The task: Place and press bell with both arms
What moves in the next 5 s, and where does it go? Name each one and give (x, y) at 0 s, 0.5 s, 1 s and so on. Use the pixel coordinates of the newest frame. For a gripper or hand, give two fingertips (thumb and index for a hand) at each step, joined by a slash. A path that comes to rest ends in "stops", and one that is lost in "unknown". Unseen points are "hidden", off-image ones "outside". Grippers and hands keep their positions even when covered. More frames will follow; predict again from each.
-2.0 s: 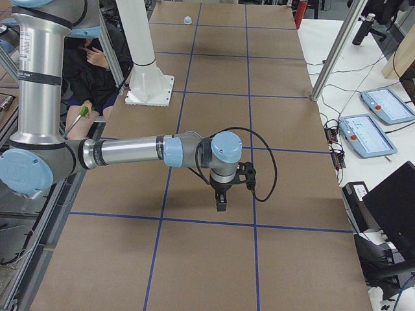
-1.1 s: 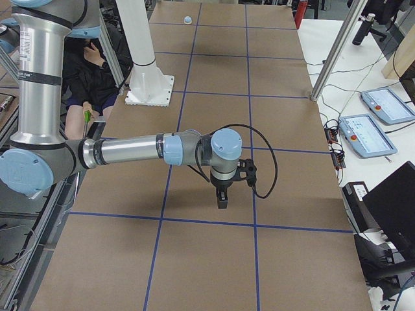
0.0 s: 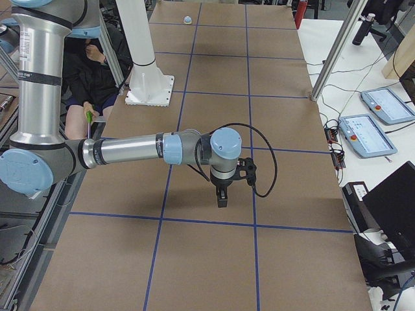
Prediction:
robot's left gripper: outside (208, 2)/(213, 14) (193, 9)/(201, 18) (185, 17)/(196, 23) (179, 19)/(190, 21) (177, 18)/(188, 19) (179, 20)/(190, 20) (180, 20)/(190, 21) stops

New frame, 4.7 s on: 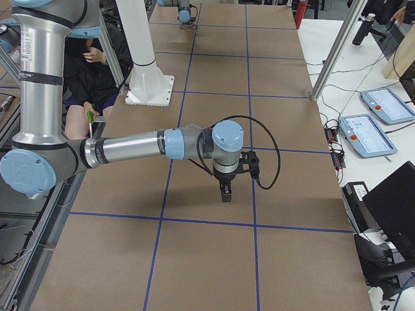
small blue and white bell: hidden hidden hidden hidden hidden hidden (245, 58) (247, 71) (249, 83) (250, 92) (249, 93)
hand on the right: (89, 48)/(83, 54) (91, 50)/(82, 54) (93, 52)/(82, 54) (94, 66)/(85, 70) (95, 107)/(96, 118) stops
robot's left gripper: (181, 20)/(191, 20) (182, 16)/(189, 16) (182, 12)/(190, 15) (196, 21)/(204, 25) (215, 29)/(221, 35) (234, 40)/(236, 47) (247, 60)/(247, 66) (255, 81)/(255, 87) (255, 90)/(254, 95) (253, 92)/(252, 97) (252, 90)/(250, 98)

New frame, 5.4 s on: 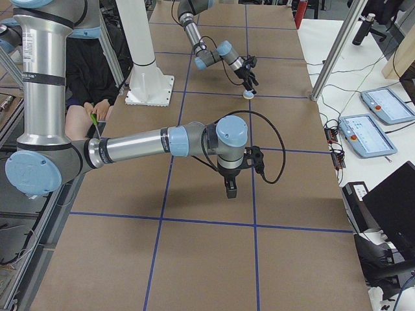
robot's left gripper: (259, 85)/(257, 93) (271, 67)/(268, 75) (271, 39)/(268, 46) (264, 13)/(259, 20) outside/(252, 5) outside/(245, 2) stops
robot's right gripper: (227, 172)/(231, 193) (237, 157)/(240, 178) (250, 123)/(255, 140) (258, 100)/(261, 114) (259, 85)/(259, 90) (255, 79)/(255, 79) (253, 84)/(253, 84) (251, 90)/(251, 90) stops

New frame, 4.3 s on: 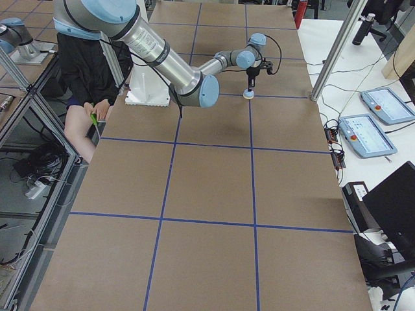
robot's left gripper: outside/(243, 2) outside/(243, 2) outside/(243, 2) outside/(239, 1) outside outside outside outside outside outside outside
robot's right gripper: (249, 92)/(249, 92) (248, 92)/(248, 92) (253, 83)/(253, 83) (254, 83)/(255, 92) (253, 111)/(257, 125) (240, 152)/(245, 170) (223, 181)/(225, 202) (219, 195)/(221, 218) (218, 198)/(221, 221) (219, 195)/(222, 218) (219, 195)/(222, 218)

